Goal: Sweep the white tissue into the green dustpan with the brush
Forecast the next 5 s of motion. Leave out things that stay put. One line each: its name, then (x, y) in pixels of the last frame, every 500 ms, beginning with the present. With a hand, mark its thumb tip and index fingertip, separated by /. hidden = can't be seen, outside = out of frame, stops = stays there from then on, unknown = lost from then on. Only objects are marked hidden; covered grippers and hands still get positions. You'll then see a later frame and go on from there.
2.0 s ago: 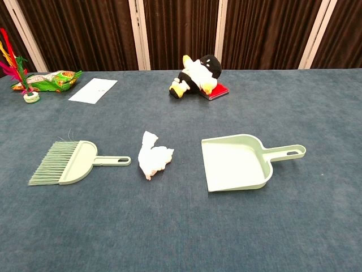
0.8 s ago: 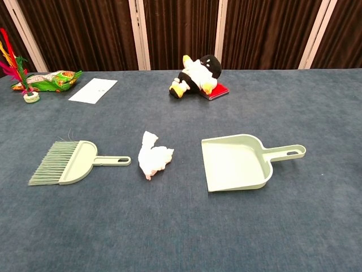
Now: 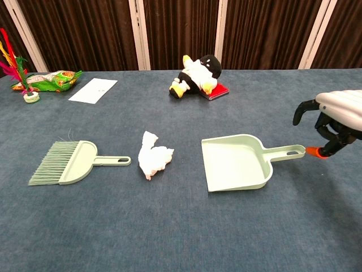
green dustpan: (243, 162) (243, 162) (243, 162) (244, 159) (244, 152) (248, 150) (251, 148) (260, 144) (262, 143) (263, 143) (266, 141)
left robot hand: outside outside outside outside outside outside outside outside (0, 140)/(18, 81) (39, 137)/(47, 111) (79, 154)/(85, 135)
right robot hand: (307, 150)/(295, 124) (295, 157)/(287, 136) (291, 164)/(284, 145) (283, 169)/(279, 151) (283, 159)/(279, 144) (287, 156)/(283, 141) (290, 153)/(287, 138) (300, 144)/(296, 131) (301, 144)/(298, 130) (302, 144)/(298, 130) (305, 141)/(301, 128)

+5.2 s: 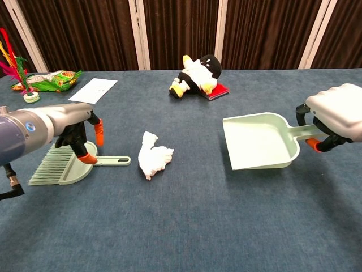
green hand brush: (75, 163) (75, 163) (75, 164) (85, 160) (108, 152) (142, 145) (168, 144) (182, 145) (203, 143) (217, 129) (204, 105)
green dustpan: (268, 140) (272, 141) (272, 142) (272, 145) (273, 151) (272, 156) (271, 157) (269, 160) stops
crumpled white tissue: (154, 156) (154, 156) (154, 156) (154, 156) (154, 156) (157, 157) (166, 159) (175, 161) (197, 162) (218, 161) (220, 158)
left robot hand: (96, 162)/(100, 144) (104, 167)/(108, 152) (106, 169)/(109, 157) (116, 161)/(117, 150) (136, 146)/(136, 134) (167, 134)/(165, 122) (194, 132)/(191, 119) (213, 133)/(208, 122) (234, 128)/(228, 117) (241, 110)/(234, 99) (219, 83)/(214, 72)
right robot hand: (307, 140)/(303, 127) (310, 141)/(307, 128) (310, 142)/(306, 128) (311, 143)/(306, 129) (313, 145)/(308, 132) (313, 149)/(307, 137) (312, 150)/(306, 138) (310, 155)/(304, 142) stops

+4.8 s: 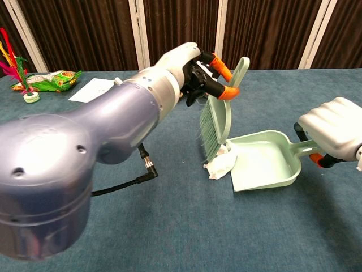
green hand brush: (221, 112) (185, 101) (176, 114) (200, 129) (236, 124) (248, 103) (221, 86) (176, 67) (138, 51) stops
green dustpan: (269, 159) (263, 163) (254, 164) (258, 164) (262, 165) (267, 166) (268, 161) (265, 152) (261, 144) (261, 134) (265, 132)
crumpled white tissue: (220, 159) (218, 157) (211, 158) (214, 160) (232, 160) (252, 158) (253, 152) (251, 142) (249, 134) (249, 123) (254, 121)
left robot hand: (238, 91)/(231, 80) (196, 78)/(192, 66) (185, 93)/(181, 81) (216, 110)/(212, 98) (256, 103)/(249, 90) (266, 79)/(258, 67) (235, 60)/(226, 47) (184, 41)/(176, 29) (142, 26)/(136, 14) stops
right robot hand: (310, 155)/(304, 142) (303, 158)/(297, 145) (292, 161)/(287, 148) (298, 163)/(293, 150) (301, 163)/(297, 151) (306, 165)/(301, 152) (307, 161)/(303, 149) (305, 155)/(302, 143) (299, 152)/(300, 140) (296, 146)/(299, 134) (299, 144)/(303, 133)

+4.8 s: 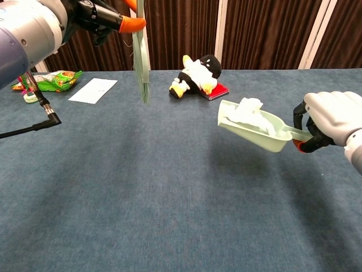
green hand brush: (141, 48) (136, 51) (134, 52) (132, 49) (130, 47) (128, 47) (126, 46) (122, 44) (112, 88) (99, 120) (96, 125)
green dustpan: (260, 127) (271, 139) (280, 148) (283, 152) (285, 151) (289, 151) (286, 164) stops
crumpled white tissue: (249, 116) (262, 128) (271, 139) (274, 142) (278, 142) (283, 142) (277, 155) stops
left robot hand: (145, 23)/(139, 11) (140, 26)/(133, 13) (137, 27)/(130, 14) (134, 22)/(127, 10) (131, 21)/(124, 8) (129, 20)/(122, 8) (127, 19)/(120, 7) (123, 16)/(115, 4) (105, 49)/(99, 33) (81, 95)/(82, 55) outside
right robot hand: (294, 141)/(298, 130) (307, 149)/(310, 138) (316, 157)/(319, 146) (321, 161)/(316, 144) (323, 163)/(310, 131) (324, 167)/(304, 120) (325, 177)/(303, 121) (326, 187)/(300, 128) (332, 190)/(302, 128) (341, 185)/(310, 120) outside

